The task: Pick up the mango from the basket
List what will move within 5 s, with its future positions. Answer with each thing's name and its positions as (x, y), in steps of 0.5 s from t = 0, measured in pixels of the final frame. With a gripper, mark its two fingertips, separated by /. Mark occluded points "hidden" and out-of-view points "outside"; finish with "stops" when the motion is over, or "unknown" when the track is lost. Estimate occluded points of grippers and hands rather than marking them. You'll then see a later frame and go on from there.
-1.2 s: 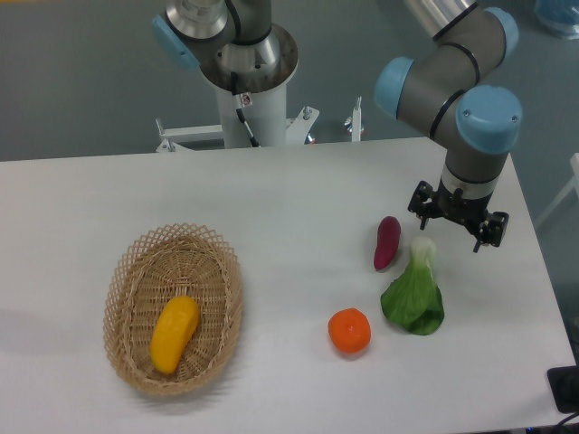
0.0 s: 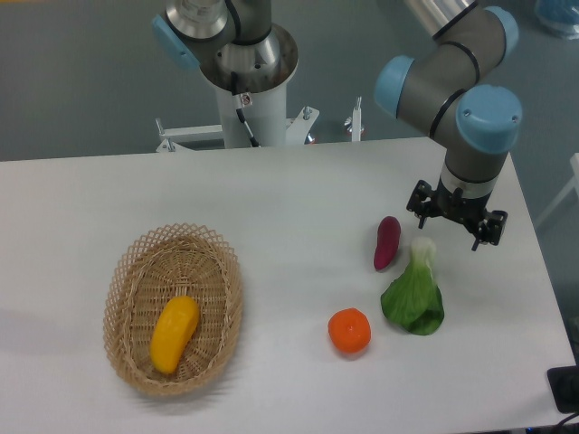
yellow mango: (175, 334) (175, 334) (175, 334) (175, 334) (175, 334) (175, 334) (175, 334) (175, 334) (174, 335) (173, 343) (236, 327)
gripper: (476, 245)/(426, 225) (439, 265)/(387, 251) (360, 294)/(308, 279) (309, 316)/(256, 304) (268, 324)/(216, 312) (240, 332)/(190, 317) (205, 330)/(157, 314) (202, 334)/(155, 318) (198, 334)/(162, 322) (181, 340)/(161, 334) (236, 323)/(212, 318)

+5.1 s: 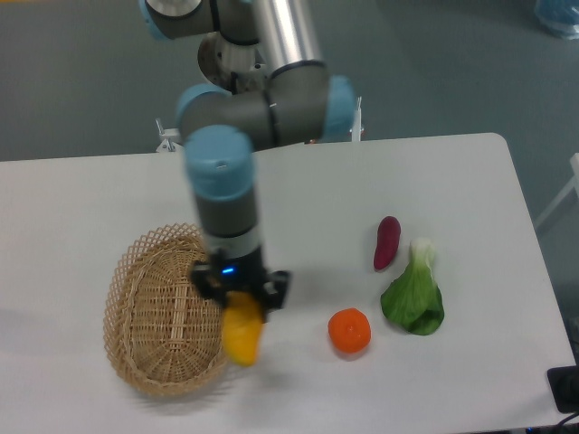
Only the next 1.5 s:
yellow mango: (242, 325) (337, 282) (389, 256) (407, 248)
gripper: (252, 320)/(227, 317) (356, 269)/(333, 266) (403, 252)/(380, 247) (430, 241)/(407, 234)

